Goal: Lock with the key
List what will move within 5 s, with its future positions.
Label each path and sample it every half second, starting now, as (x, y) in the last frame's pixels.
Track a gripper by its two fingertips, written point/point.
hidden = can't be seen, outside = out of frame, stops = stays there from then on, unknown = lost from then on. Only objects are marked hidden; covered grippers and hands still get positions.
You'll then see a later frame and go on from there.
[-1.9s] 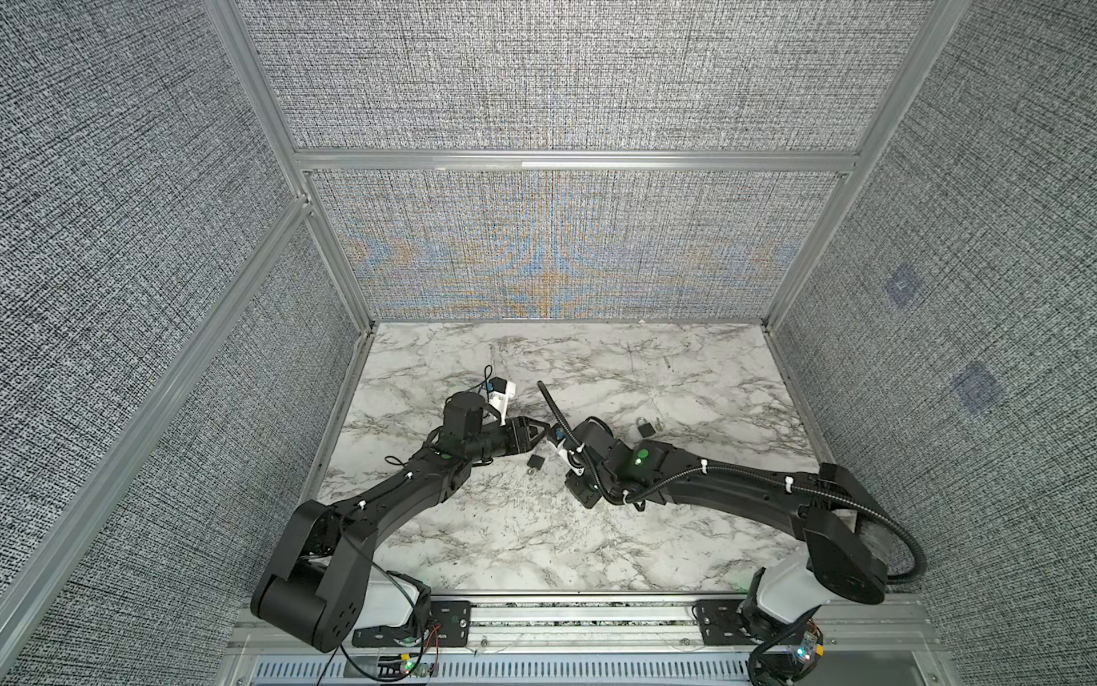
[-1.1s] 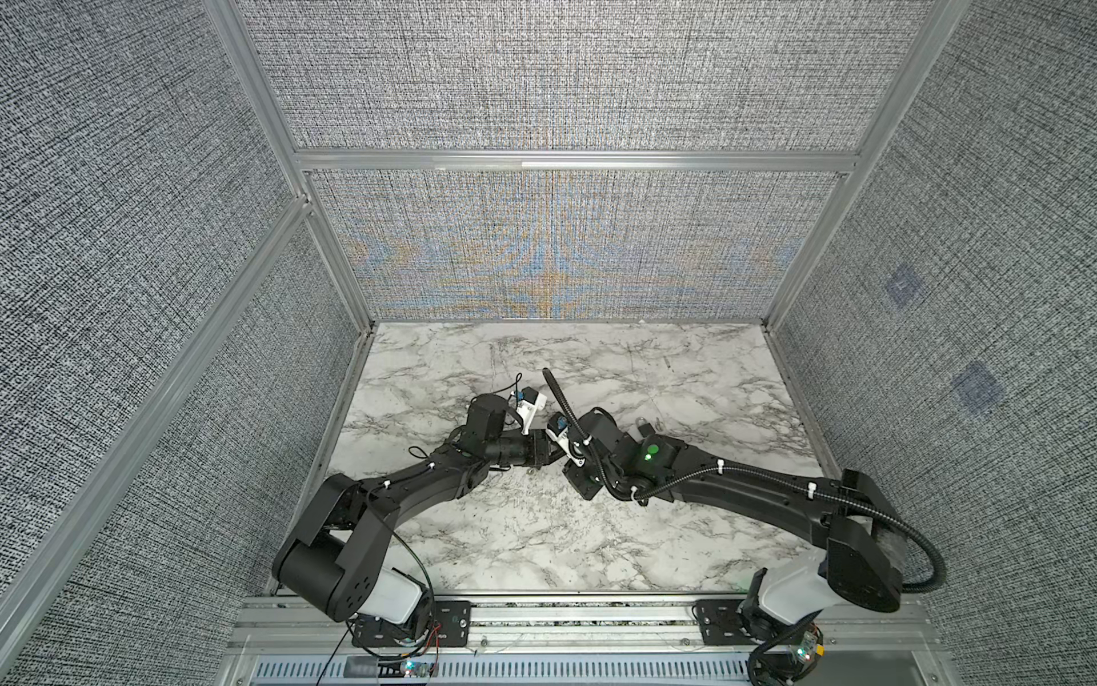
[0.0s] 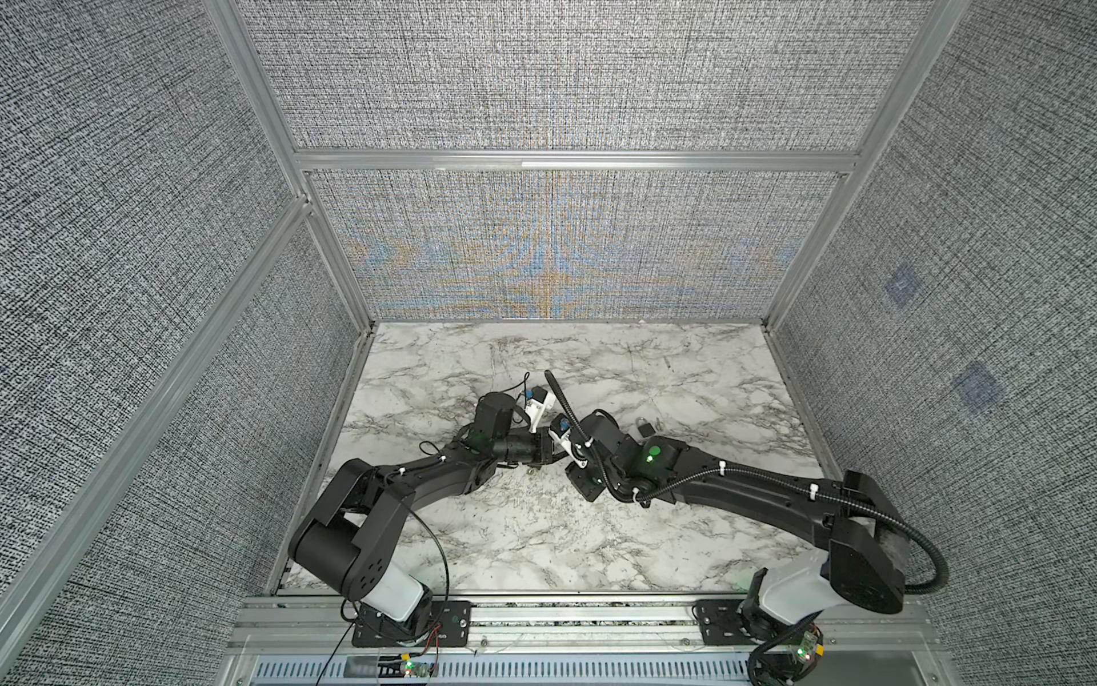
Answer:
robot's left gripper: (577, 447)/(578, 447) (578, 429)/(578, 429) (580, 404)/(580, 404) (584, 394)/(584, 394) (584, 394)/(584, 394) (584, 394)/(584, 394) (582, 393)/(583, 392) (563, 380)/(569, 380) (584, 402)/(588, 406) (587, 415)/(590, 418) (586, 417)/(589, 420)
robot's right gripper: (568, 473)/(580, 460) (583, 447)/(604, 435) (594, 438)/(611, 430) (591, 431)/(605, 423) (585, 420)/(594, 414) (585, 416)/(590, 412) (585, 418)/(586, 417) (591, 424)/(592, 423) (592, 441)/(593, 440) stops

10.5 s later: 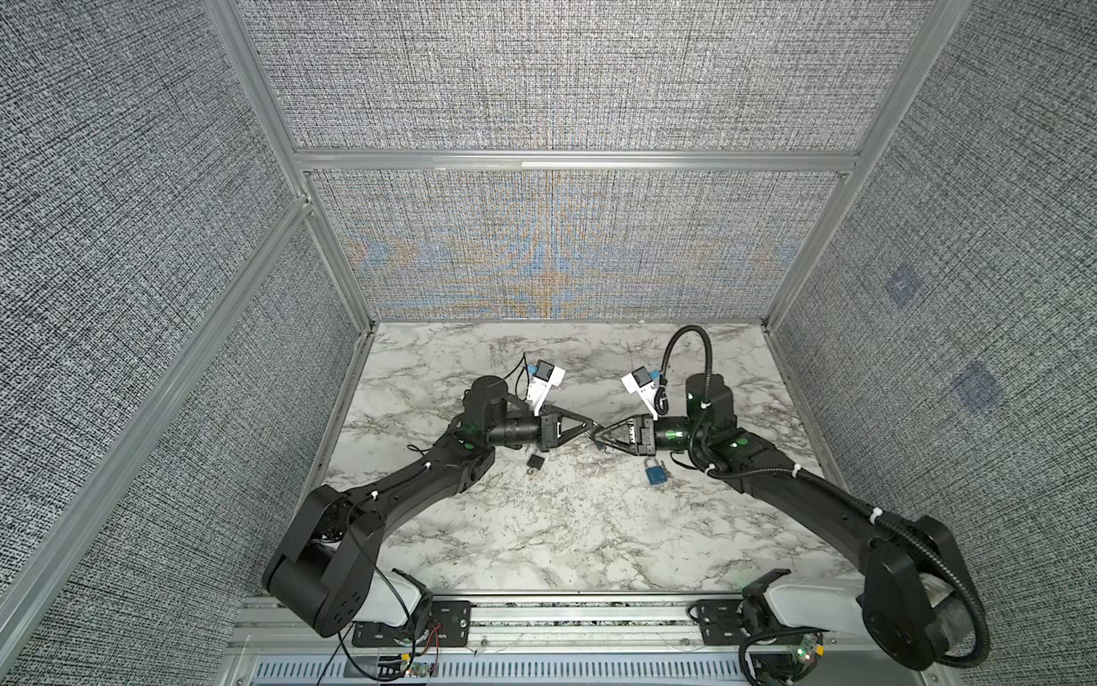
black padlock: (596, 434) (593, 424) (592, 424) (591, 424) (586, 421) (578, 417) (595, 454) (610, 488) (612, 499) stops
small silver key: hidden (605, 434) (605, 434) (604, 435) (601, 435) (604, 429) (625, 424) (639, 423) (641, 425) (644, 424) (632, 450)
robot's left gripper: (591, 423)/(591, 423) (585, 415)/(586, 415) (585, 415)/(585, 415) (584, 414)/(584, 414) (579, 414)/(579, 414) (570, 406)/(570, 406) (598, 452)/(599, 452) (609, 479)/(609, 479) (611, 488)/(613, 488) (602, 480)/(612, 481) (580, 449)/(591, 450)
robot's right gripper: (595, 436)/(597, 435) (606, 435)/(608, 433) (603, 429)/(604, 428) (600, 433)/(601, 432) (600, 436)/(600, 436) (610, 435)/(610, 435) (636, 416)/(636, 416) (645, 428)/(645, 428) (647, 431)/(647, 431) (649, 428)/(649, 428) (637, 449)/(637, 449)

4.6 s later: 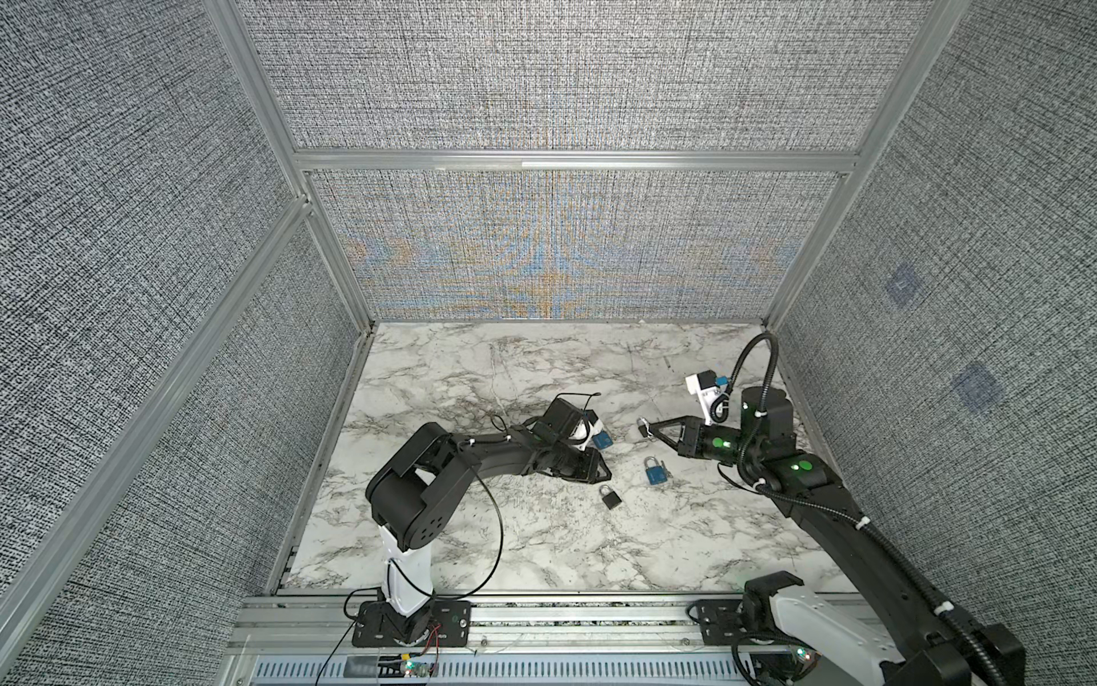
small silver key: (644, 424) (629, 456) (618, 486) stops
robot's left gripper: (601, 476)/(611, 477) (570, 442)/(581, 442) (531, 418)/(548, 419) (529, 417)/(546, 417) (513, 410)/(530, 408) (499, 405)/(516, 402) (493, 411)/(510, 408) stops
robot's right gripper: (650, 428)/(650, 428) (632, 461)/(632, 461) (622, 486)/(622, 486) (619, 488)/(622, 488) (600, 460)/(612, 458) (542, 452)/(563, 448) (528, 455)/(550, 452) (540, 460)/(557, 457) (545, 462)/(560, 459) stops

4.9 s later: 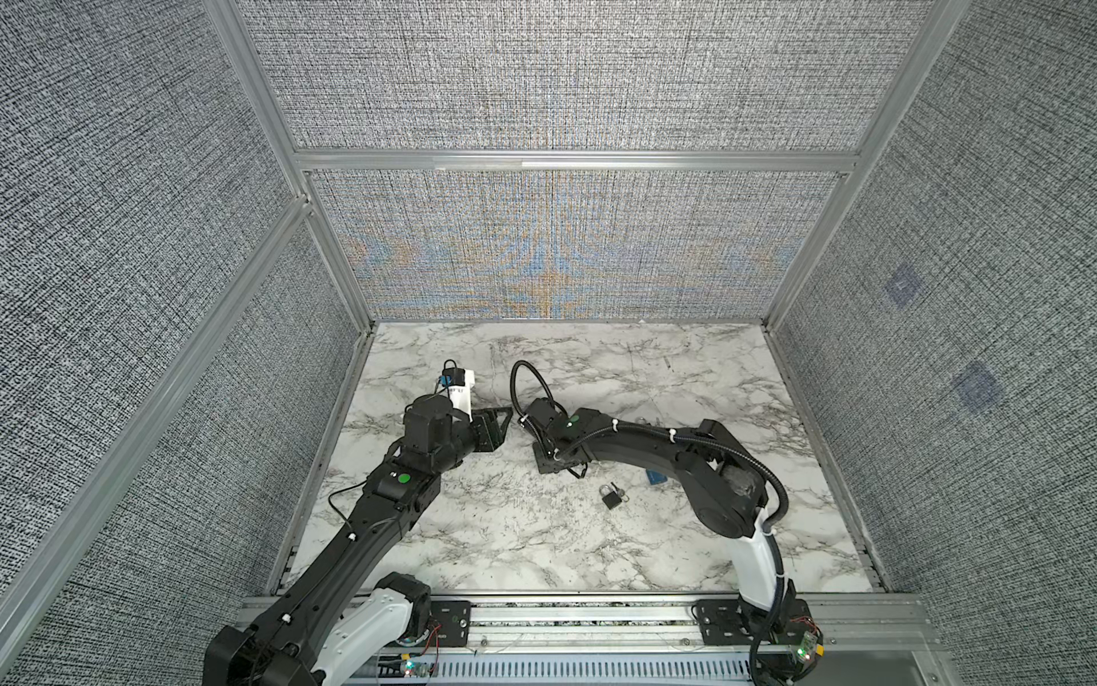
robot's left gripper: (493, 412)/(511, 410) (492, 418)/(509, 416) (512, 432)/(527, 430) (530, 433)/(542, 432) (538, 431)/(546, 430) (543, 430)/(548, 429) (548, 429)/(548, 429) (542, 426)/(542, 426) (533, 411)/(533, 411) stops
robot's right gripper: (549, 458)/(559, 456) (558, 451)/(568, 448) (557, 441)/(568, 439) (556, 441)/(566, 439) (554, 441)/(565, 439) (553, 441)/(564, 439) (554, 441)/(565, 438) (554, 442)/(576, 438) (542, 449)/(562, 441) (536, 430)/(553, 423) (538, 423)/(548, 419)

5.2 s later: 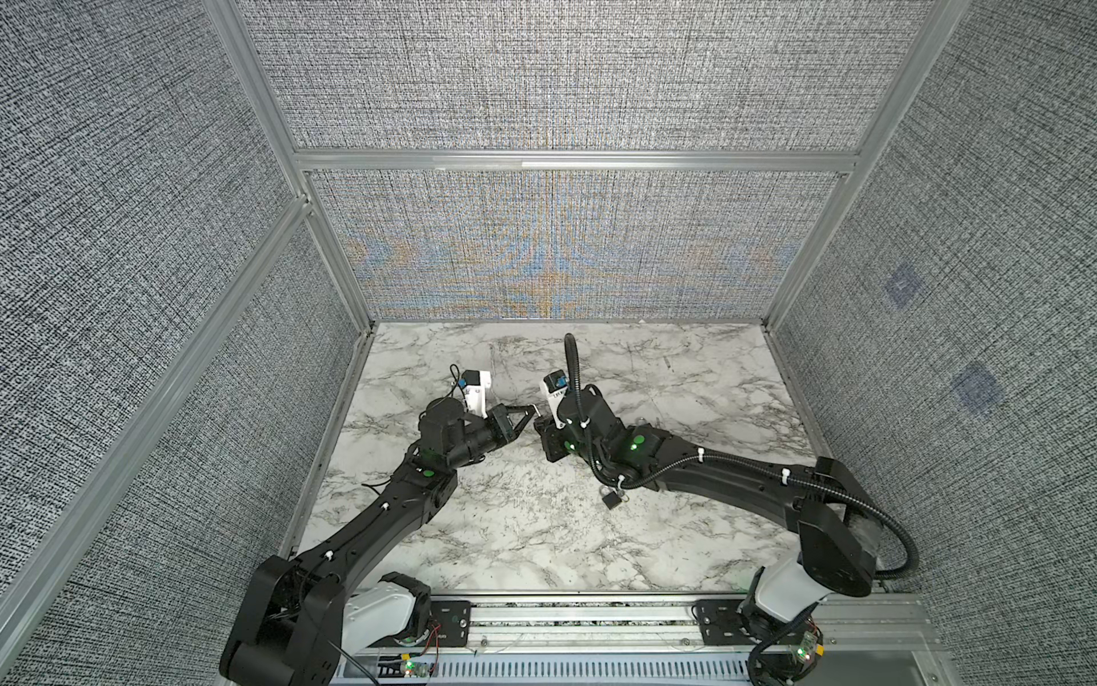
small black padlock: (540, 422) (542, 424) (551, 432) (557, 441) stops
robot's left gripper: (533, 410)/(533, 410) (527, 410)/(535, 406) (527, 406)/(540, 406) (540, 418)/(551, 422) (540, 421)/(549, 424) (547, 423)/(552, 425) (551, 424)/(553, 425) stops
robot's right gripper: (539, 423)/(543, 421) (551, 416)/(553, 415) (562, 433)/(564, 432) (559, 445)/(560, 445) stops

